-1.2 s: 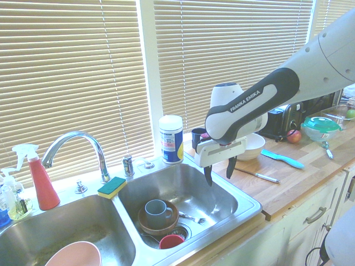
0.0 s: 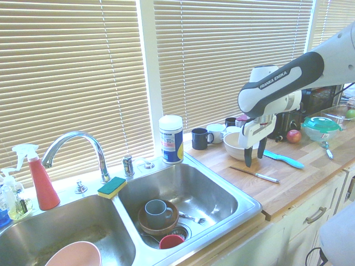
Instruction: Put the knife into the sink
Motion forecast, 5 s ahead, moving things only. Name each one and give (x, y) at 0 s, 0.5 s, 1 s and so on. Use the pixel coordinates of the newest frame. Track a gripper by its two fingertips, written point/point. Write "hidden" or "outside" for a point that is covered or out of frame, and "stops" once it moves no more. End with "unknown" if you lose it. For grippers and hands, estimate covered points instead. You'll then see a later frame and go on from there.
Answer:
silver knife: (256, 175) (256, 175) (256, 175) (256, 175) (256, 175) (256, 175) (256, 174) (256, 174) (246, 168) (229, 163) (198, 176)
robot gripper: (248, 167)/(260, 158) (260, 173)/(270, 164) (264, 181)/(274, 172) (265, 184)/(275, 175) (265, 185)/(274, 177) (266, 183)/(273, 178) (267, 183)/(272, 178) (268, 182)/(271, 179) (257, 176)/(261, 173) (239, 172)/(243, 170) (205, 186)/(209, 183)

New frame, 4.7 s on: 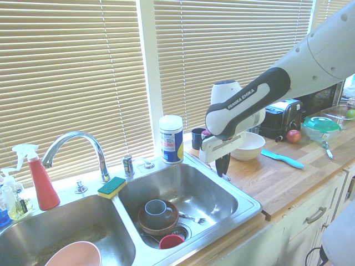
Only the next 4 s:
silver knife: (211, 168) (187, 183) (181, 198) (183, 205) (184, 212) (185, 219) (184, 222) stops
robot gripper: (220, 177)/(225, 175) (193, 193)/(197, 191) (184, 209)/(189, 207) (185, 216)/(190, 214) (186, 223)/(191, 221) (187, 229)/(192, 227) (185, 229)/(192, 227) (182, 227)/(195, 222) (176, 209)/(196, 203)

